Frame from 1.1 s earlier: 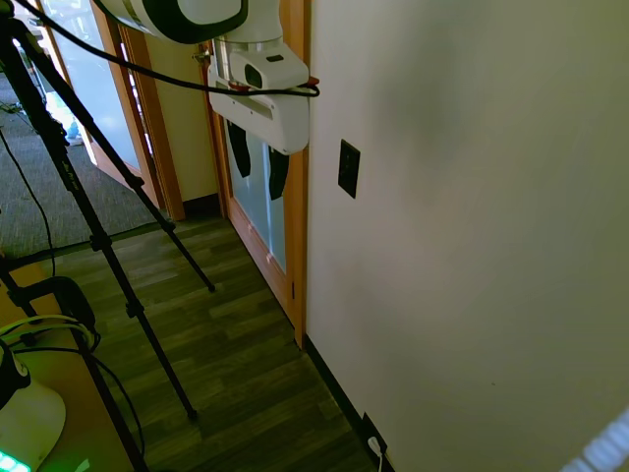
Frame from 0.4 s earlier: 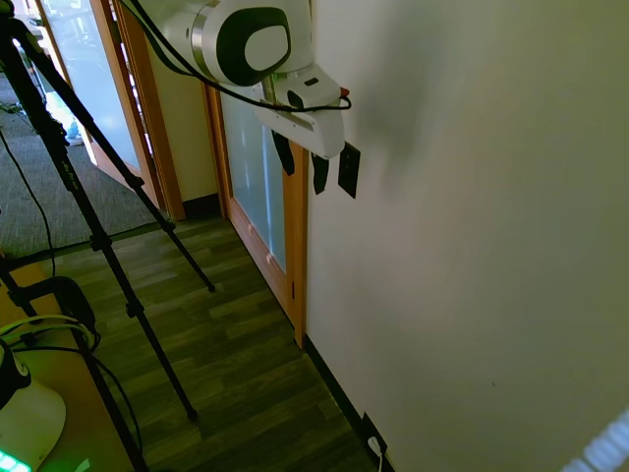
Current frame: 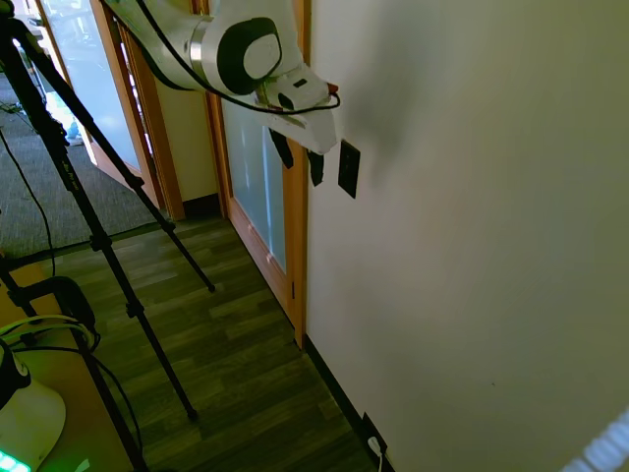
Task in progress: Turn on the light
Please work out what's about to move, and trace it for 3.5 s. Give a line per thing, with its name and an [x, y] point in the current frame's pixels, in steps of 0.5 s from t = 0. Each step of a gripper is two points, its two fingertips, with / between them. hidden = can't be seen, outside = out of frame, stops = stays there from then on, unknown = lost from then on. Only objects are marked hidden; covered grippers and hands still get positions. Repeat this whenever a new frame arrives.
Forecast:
robot gripper: [290, 168]/[316, 186] [308, 179]/[330, 197] [323, 176]/[344, 194] [330, 174]/[351, 191] [336, 178]/[350, 189] [342, 183]/[348, 187] [345, 183]/[349, 186] [347, 163]/[351, 165]

